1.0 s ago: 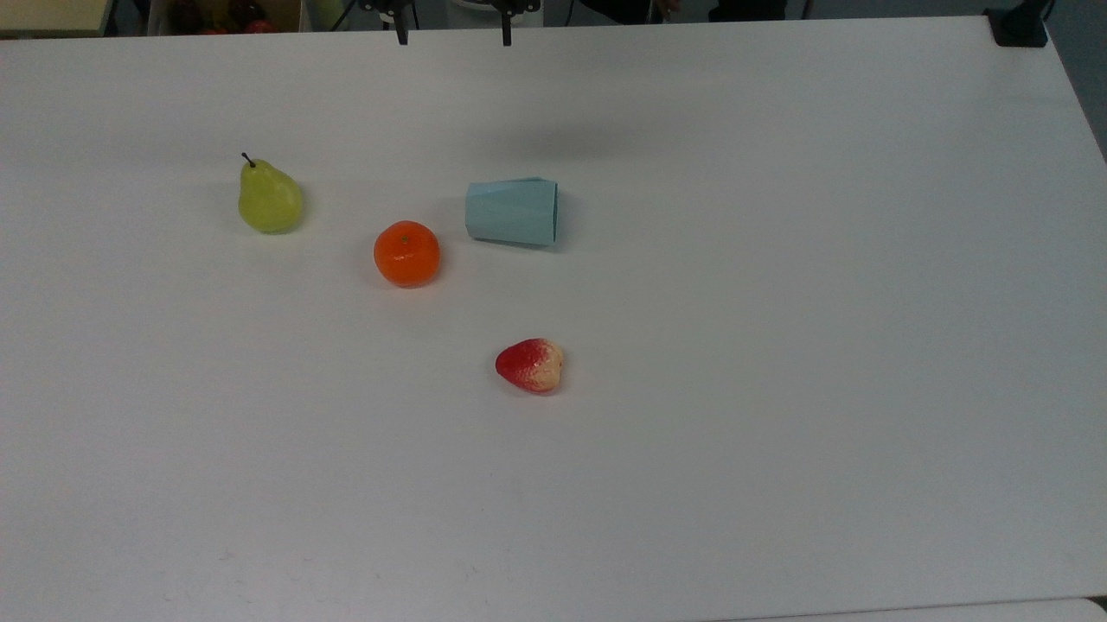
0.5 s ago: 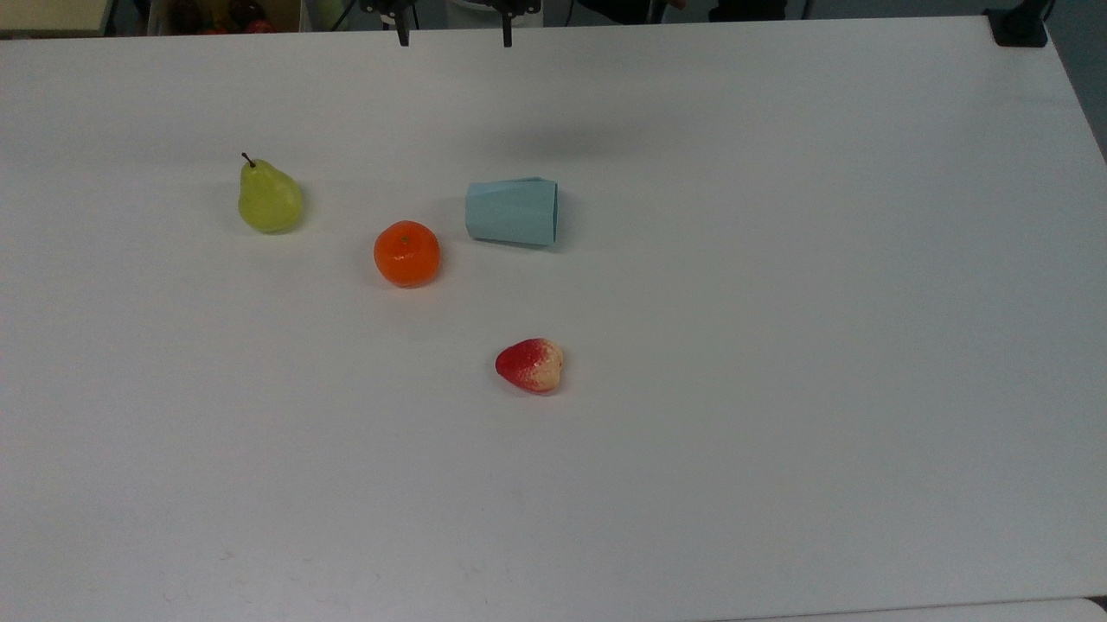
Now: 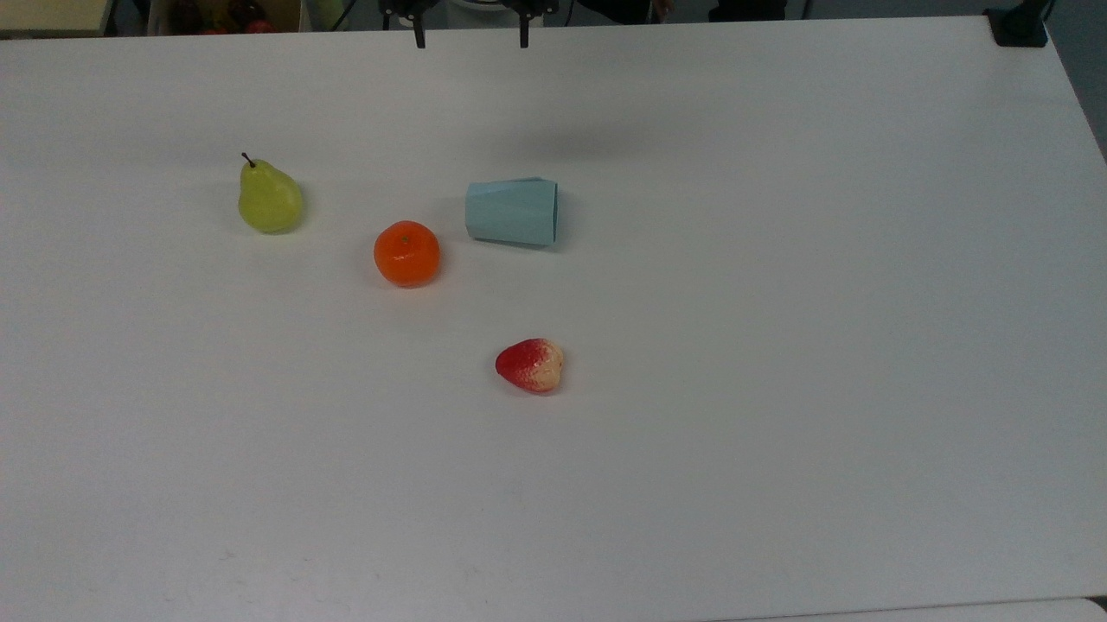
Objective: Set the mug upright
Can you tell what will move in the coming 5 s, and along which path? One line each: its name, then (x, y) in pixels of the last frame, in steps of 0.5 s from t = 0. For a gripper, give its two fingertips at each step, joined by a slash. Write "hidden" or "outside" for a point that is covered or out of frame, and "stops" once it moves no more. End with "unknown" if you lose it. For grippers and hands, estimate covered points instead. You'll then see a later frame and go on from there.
teal faceted mug: (512, 211) (512, 211) (512, 211) (512, 210) (509, 207) (492, 194) (506, 178) (569, 183) (586, 205) (595, 218) (595, 218)
gripper: (421, 55)/(516, 49) (489, 71)/(573, 82) (532, 126)/(594, 143) (518, 172)/(561, 197) (477, 177)/(505, 198) (467, 180)/(471, 183) (472, 159)/(478, 162) (547, 180)/(554, 180) (555, 213)/(562, 211) (549, 229)/(576, 219) (503, 203)/(580, 181)

